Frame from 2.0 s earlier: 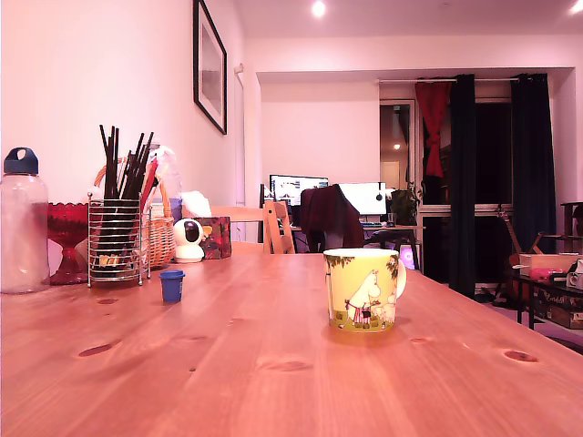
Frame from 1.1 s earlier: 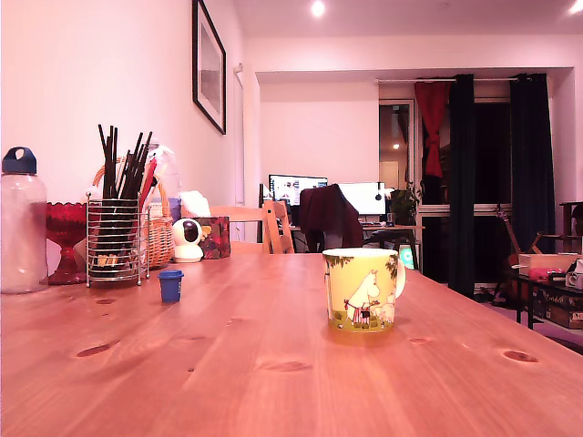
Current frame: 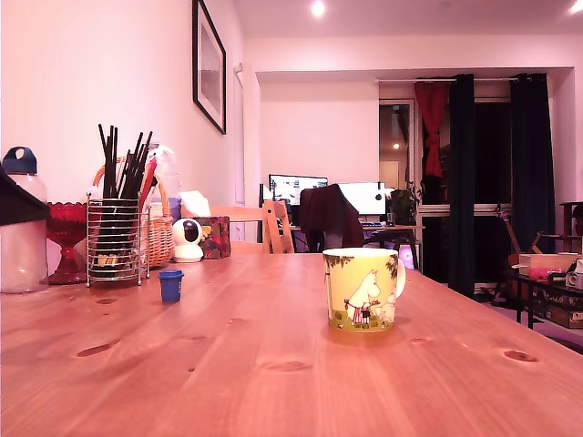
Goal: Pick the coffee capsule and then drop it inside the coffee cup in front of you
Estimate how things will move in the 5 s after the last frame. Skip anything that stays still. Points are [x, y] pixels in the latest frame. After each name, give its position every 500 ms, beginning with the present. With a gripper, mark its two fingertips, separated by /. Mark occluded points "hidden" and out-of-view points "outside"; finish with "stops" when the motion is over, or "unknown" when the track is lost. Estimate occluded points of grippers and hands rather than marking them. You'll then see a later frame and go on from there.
blue coffee capsule: [171, 286] [171, 286] [171, 286] [171, 286] [171, 286] [171, 286] [171, 286] [172, 286] [174, 287] [175, 288] [189, 267]
gripper: outside/[43, 208] [27, 255]/[76, 246] [79, 265]/[124, 258] [101, 273]/[143, 267] [121, 279]/[161, 275] [142, 279]/[180, 277] [154, 291]/[191, 289] [162, 279]/[198, 277] [167, 289]/[190, 288] [172, 289]/[185, 288] [181, 290]/[194, 288]

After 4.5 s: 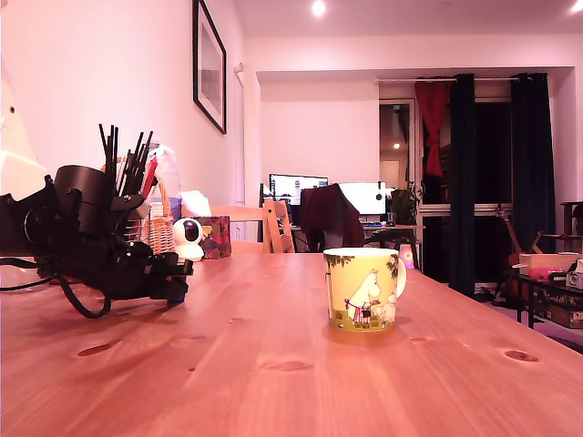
blue coffee capsule: [175, 288] [189, 267] [202, 247] [209, 244] [226, 237] [256, 229] [269, 226] [275, 224] [293, 204] [305, 172] [339, 195]
gripper: [172, 289]/[185, 288] [181, 290]/[194, 288] [200, 253]/[213, 252] [196, 250]/[209, 249] [199, 259]/[213, 257] [247, 238]/[262, 235] [263, 236]/[277, 232] [271, 234]/[285, 229] [295, 208]/[311, 203] [300, 180]/[316, 175] [332, 203]/[348, 199]

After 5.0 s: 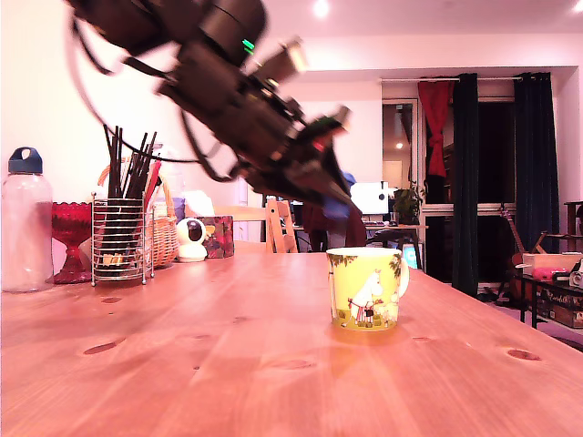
blue coffee capsule: [339, 195] [355, 217] [359, 237] [358, 240] [357, 241] hidden hidden hidden hidden hidden hidden
cream coffee capsule: hidden hidden hidden hidden hidden [378, 311] [352, 321] [359, 322] stops
gripper: [332, 203]/[348, 199] [354, 234]/[370, 231] [353, 250]/[369, 247] [351, 252]/[368, 249] [346, 256]/[370, 253] [342, 255]/[385, 247] [342, 253]/[386, 243] [341, 252]/[385, 241] [349, 165]/[370, 157] [375, 169]/[383, 166] [376, 192]/[376, 192]

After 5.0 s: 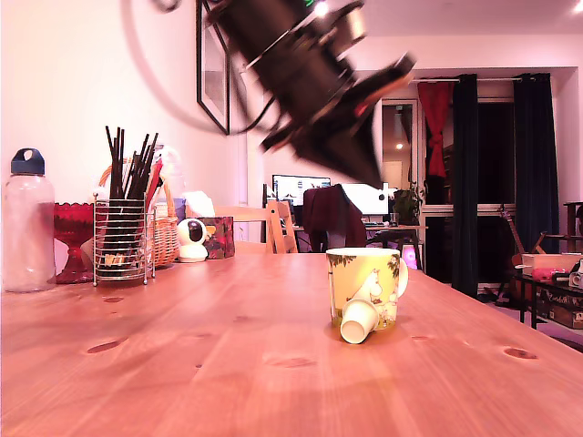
gripper: [376, 192]/[376, 192] [331, 179]/[331, 179] [331, 222]/[332, 222] [340, 227]/[340, 226] [338, 229]/[341, 228] [317, 236]/[363, 220] [321, 277]/[388, 260] [305, 292]/[368, 277] [329, 312]/[390, 298] [328, 332]/[387, 320] [335, 330]/[368, 325]

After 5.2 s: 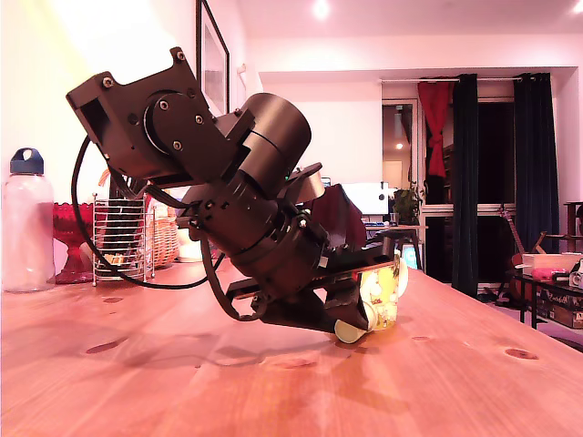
cream coffee capsule: [355, 321] [372, 326] [375, 288] [371, 230] [357, 214] [358, 212] [358, 209] [358, 230] [358, 243] hidden hidden
gripper: [342, 330]/[364, 326] [358, 336]/[379, 334] [363, 282]/[381, 281] [362, 232]/[380, 229] [351, 192]/[369, 187] [342, 193]/[360, 187] [347, 216]/[365, 212] [345, 251]/[363, 248] [347, 248]/[365, 245] [346, 242]/[373, 237] [330, 246]/[386, 237]

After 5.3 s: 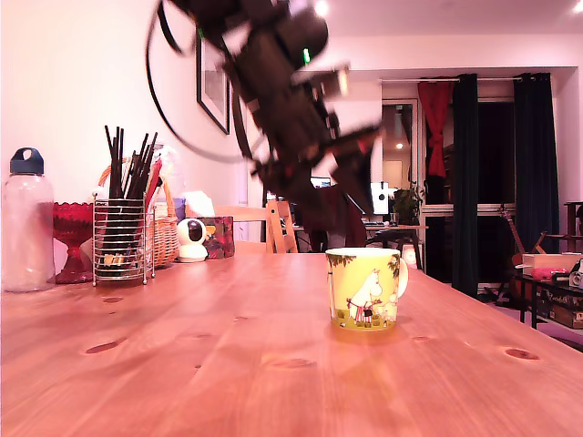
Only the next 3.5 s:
gripper: [334, 225]/[373, 218] [335, 196]/[340, 195] [224, 170]/[224, 170] [139, 181]/[139, 181] [43, 235]/[44, 235] [3, 230]/[3, 230] outside outside

